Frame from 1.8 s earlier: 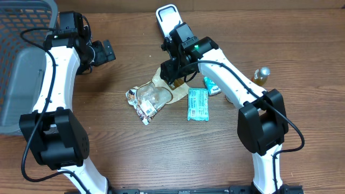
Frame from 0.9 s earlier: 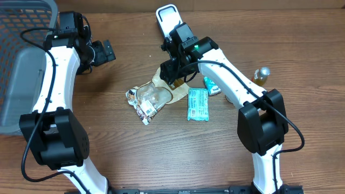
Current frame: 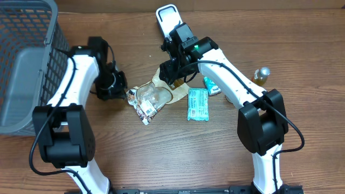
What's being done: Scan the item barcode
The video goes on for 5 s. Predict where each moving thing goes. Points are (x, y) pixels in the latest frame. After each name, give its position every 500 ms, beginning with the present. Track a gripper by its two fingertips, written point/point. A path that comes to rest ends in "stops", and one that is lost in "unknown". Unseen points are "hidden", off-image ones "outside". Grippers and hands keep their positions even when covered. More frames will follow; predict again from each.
beige snack pouch with clear window: (157, 95) (158, 94) (157, 91) (157, 92) (157, 93) (156, 93) (156, 93) (156, 94) (156, 94) (147, 103) (144, 105)
robot's left gripper: (125, 97)/(125, 97) (133, 105)/(133, 105) (133, 106)/(133, 106) (133, 106)/(133, 106) (133, 105)/(133, 105) (132, 104)/(132, 104) (132, 104)/(132, 104) (132, 104)/(132, 104) (131, 101)/(132, 101) (129, 99)/(129, 99) (129, 99)/(129, 99)
robot's right gripper: (162, 78)/(175, 72) (161, 78)/(173, 73) (156, 80)/(168, 75) (149, 79)/(161, 73) (156, 87)/(170, 80) (153, 91)/(170, 84) (149, 81)/(169, 75) (152, 79)/(172, 72) (147, 90)/(165, 85) (140, 96)/(153, 96) (137, 91)/(151, 96)

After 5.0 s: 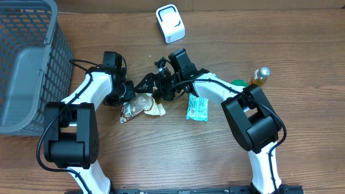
beige snack pouch with clear window: (144, 105) (150, 102) (154, 101) (155, 101) (153, 102) (147, 103) (146, 102) (149, 101) (150, 102) (150, 98) (151, 94)
robot's left gripper: (129, 99)/(129, 99) (130, 99)/(130, 99) (130, 99)/(130, 99) (130, 99)/(130, 99) (130, 99)/(130, 99) (129, 99)/(129, 99) (137, 97)/(137, 97) (140, 96)/(140, 96) (135, 96)/(137, 96) (115, 65)/(123, 63) (91, 66)/(115, 58)
robot's right gripper: (137, 91)/(151, 96) (146, 86)/(164, 91) (150, 79)/(170, 82) (157, 78)/(179, 80) (149, 90)/(170, 91) (136, 89)/(153, 93) (141, 87)/(157, 94) (145, 88)/(154, 92) (145, 91)/(153, 94) (148, 90)/(155, 90) (149, 88)/(154, 87)

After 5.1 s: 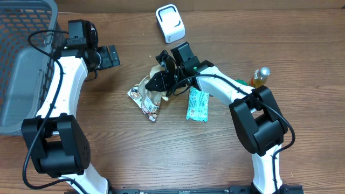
beige snack pouch with clear window: (151, 93) (147, 80) (146, 76) (148, 77) (150, 76) (149, 45) (156, 3) (164, 1) (168, 2) (168, 3) (168, 6)
robot's right gripper: (148, 87)/(153, 86) (144, 74)/(149, 71) (145, 72)/(148, 69) (147, 73)/(150, 70) (149, 73)/(152, 70) (146, 42)/(150, 37) (156, 12)/(159, 7) (153, 5)/(156, 1) (162, 4)/(165, 1) (162, 9)/(164, 6) (162, 13)/(165, 10)

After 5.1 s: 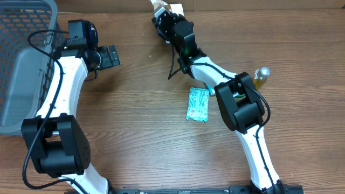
beige snack pouch with clear window: (168, 6) (171, 40) (172, 77) (169, 88) (165, 91) stops
robot's left gripper: (91, 66)/(115, 58) (91, 66)/(115, 58) (91, 66)/(115, 58) (91, 66)/(115, 58) (91, 66)/(115, 58) (91, 66)/(115, 58) (94, 65)/(119, 58) (99, 82)/(123, 76) (105, 96)/(128, 90) (106, 111)/(129, 106) (106, 117)/(129, 113)
robot's right gripper: (162, 12)/(165, 9) (170, 26)/(173, 25) (171, 74)/(175, 74) (166, 77)/(188, 73) (175, 70)/(198, 65) stops

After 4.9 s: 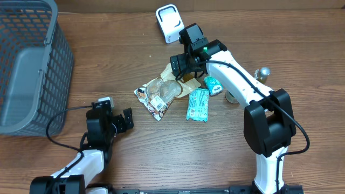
robot's left gripper: (106, 116)/(129, 111) (106, 124)/(129, 120) (104, 134)/(127, 129) (100, 127)/(124, 123) (94, 117)/(120, 115) (90, 114)/(118, 112) stops
robot's right gripper: (176, 68)/(199, 62) (176, 68)/(199, 62) (176, 68)/(199, 62) (176, 68)/(199, 62) (176, 68)/(199, 62) (176, 68)/(199, 62) (176, 68)/(199, 62) (176, 68)/(199, 62) (176, 68)/(199, 62) (180, 70)/(203, 65) (183, 67)/(208, 61)

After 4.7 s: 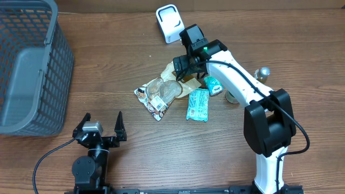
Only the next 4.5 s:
robot's right gripper: (180, 69)/(203, 64) (186, 63)/(212, 56) (194, 75)/(221, 69) (207, 89)/(234, 83) (221, 102)/(248, 98) (224, 108)/(251, 101) (231, 109)/(258, 101) (230, 111)/(257, 101) (234, 114)/(261, 106) (237, 113)/(265, 106)

